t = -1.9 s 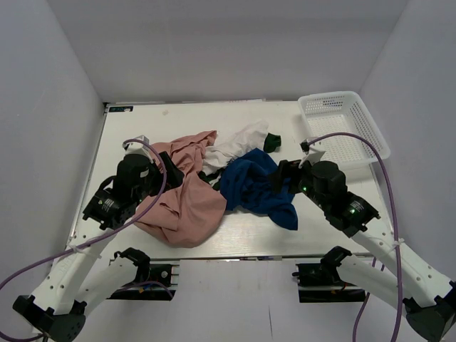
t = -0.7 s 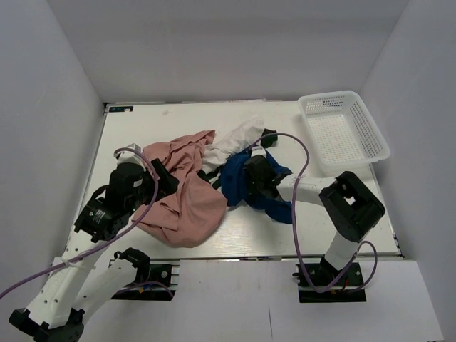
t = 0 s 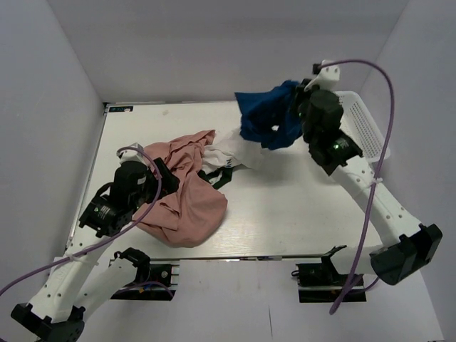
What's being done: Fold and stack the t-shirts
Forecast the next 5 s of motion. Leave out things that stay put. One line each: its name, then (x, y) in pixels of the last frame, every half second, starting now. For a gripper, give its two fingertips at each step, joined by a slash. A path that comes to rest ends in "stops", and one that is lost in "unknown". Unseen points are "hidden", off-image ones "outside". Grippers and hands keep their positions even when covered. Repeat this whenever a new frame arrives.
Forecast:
blue t-shirt: (273, 115) (344, 85) (336, 132) stops
white and green t-shirt: (237, 151) (237, 151) (237, 151) (237, 151) (236, 154) (235, 159) (269, 102) (348, 83) (376, 77) (364, 104) (341, 133)
robot's right gripper: (297, 90)/(297, 90) (356, 48)/(356, 48) (333, 116)/(352, 120) (271, 97)/(294, 95) (226, 141)/(245, 141) (239, 157)/(239, 157) (277, 79)/(281, 79) (370, 46)/(374, 47) (408, 42)/(412, 43) (394, 60)/(398, 61) (342, 130)/(345, 131)

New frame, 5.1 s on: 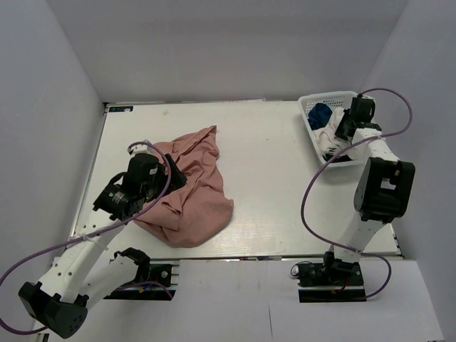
pink printed t-shirt: (185, 190) (185, 190) (185, 190) (185, 190) (185, 190) (210, 143) (228, 144) (239, 179) stops
robot's left gripper: (163, 188)/(185, 177) (155, 199)/(176, 185) (156, 180)/(176, 167) (149, 172)/(168, 161) (156, 158)/(156, 158) (101, 100)/(101, 100) (64, 109)/(64, 109) (139, 148)/(139, 148) (155, 168)/(155, 168) (148, 188)/(164, 174) (136, 195)/(151, 177)
robot's right gripper: (340, 133)/(343, 134) (339, 89)/(364, 95) (244, 150)/(264, 143) (223, 207)/(239, 195) (227, 210)/(227, 210) (285, 116)/(285, 116) (357, 82)/(357, 82) (304, 113)/(304, 113) (268, 139)/(289, 134) (251, 232)/(268, 219) (250, 247)/(264, 234)

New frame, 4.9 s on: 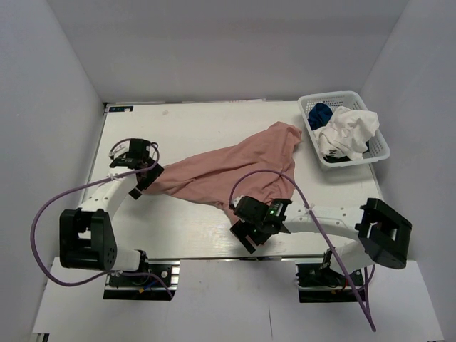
pink printed t-shirt: (239, 178) (237, 178) (236, 175) (201, 142) (228, 113) (230, 146) (230, 176) (227, 185) (224, 190) stops
robot's left gripper: (140, 193)/(156, 176) (131, 197)/(142, 181) (142, 186)/(142, 186) (110, 108)/(110, 108) (77, 67)/(77, 67) (38, 82)/(38, 82) (71, 97)/(71, 97) (142, 151)/(142, 151) (152, 133)/(152, 133) (145, 130)/(159, 116) (164, 166)/(182, 155)
robot's right gripper: (248, 248)/(263, 233) (248, 237)/(256, 231) (256, 220)/(256, 220) (286, 102)/(286, 102) (357, 39)/(357, 39) outside (384, 59)/(384, 59) (297, 118)/(297, 118) (285, 105)/(285, 105) (260, 108)/(281, 104) (268, 182)/(289, 182)

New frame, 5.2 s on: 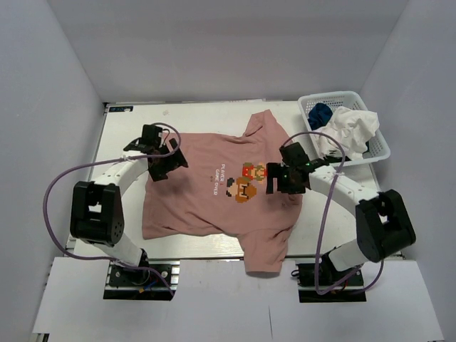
pink printed t-shirt: (224, 188) (224, 182) (225, 160) (225, 157) (225, 156) (225, 156) (225, 158) (225, 163) (224, 160) (224, 154) (224, 152)
robot's left gripper: (167, 177)/(186, 166) (168, 170)/(187, 160) (171, 148)/(189, 139) (145, 162)/(164, 147) (144, 209)/(158, 194) (156, 199)/(156, 199) (154, 200)/(154, 200) (149, 210)/(149, 210) (151, 183)/(151, 183) (151, 163)/(151, 163) (145, 164)/(159, 150)
robot's right gripper: (268, 192)/(288, 192) (270, 175)/(290, 176) (269, 145)/(288, 145) (261, 156)/(283, 153) (269, 203)/(290, 201) (271, 221)/(291, 219) (279, 220)/(279, 220) (277, 238)/(277, 238) (269, 185)/(269, 185) (274, 147)/(274, 147) (265, 135)/(275, 135)

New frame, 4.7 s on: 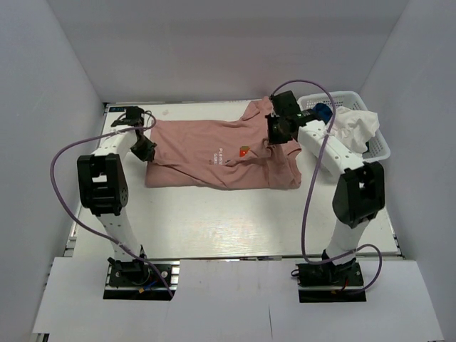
pink printed t-shirt: (224, 152) (224, 152) (224, 152) (224, 152) (224, 152) (224, 152) (224, 152) (224, 152) (226, 166) (229, 182) (229, 185)
robot's left gripper: (151, 159)/(151, 159) (142, 155)/(157, 140) (152, 168)/(169, 154) (156, 173)/(174, 161) (155, 172)/(173, 160) (156, 171)/(174, 160) (159, 168)/(177, 156) (166, 174)/(184, 163) (163, 183)/(181, 172) (153, 207)/(172, 193) (143, 154)/(160, 141)
robot's right gripper: (271, 142)/(271, 142) (262, 132)/(278, 132) (256, 153)/(270, 154) (259, 156)/(271, 157) (263, 152)/(263, 152) (249, 140)/(258, 140) (249, 140)/(267, 139) (263, 173)/(282, 176) (273, 182)/(291, 188) (280, 203)/(301, 209) (269, 121)/(289, 123)

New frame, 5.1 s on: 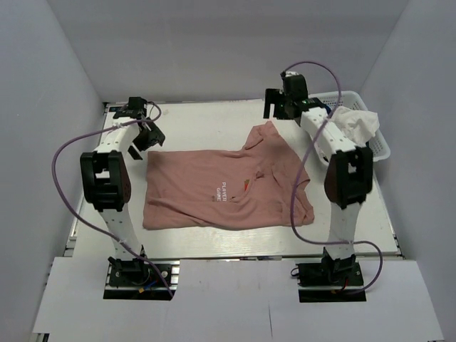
pink printed t-shirt: (229, 185) (229, 185) (229, 185) (229, 185) (229, 193) (229, 199) stops
robot's left gripper: (142, 158)/(160, 146) (144, 165)/(160, 154) (153, 158)/(153, 158) (150, 152)/(150, 152) (150, 169)/(150, 169) (142, 200)/(159, 188) (140, 174)/(159, 159) (160, 200)/(179, 188) (152, 213)/(173, 201) (147, 186)/(168, 173) (148, 191)/(169, 178)
robot's right gripper: (266, 114)/(286, 115) (262, 123)/(276, 122) (266, 128)/(266, 128) (282, 118)/(282, 118) (299, 156)/(299, 156) (294, 199)/(303, 199) (282, 179)/(295, 180) (274, 197)/(285, 198) (280, 214)/(290, 215) (278, 183)/(290, 183) (278, 210)/(291, 210)

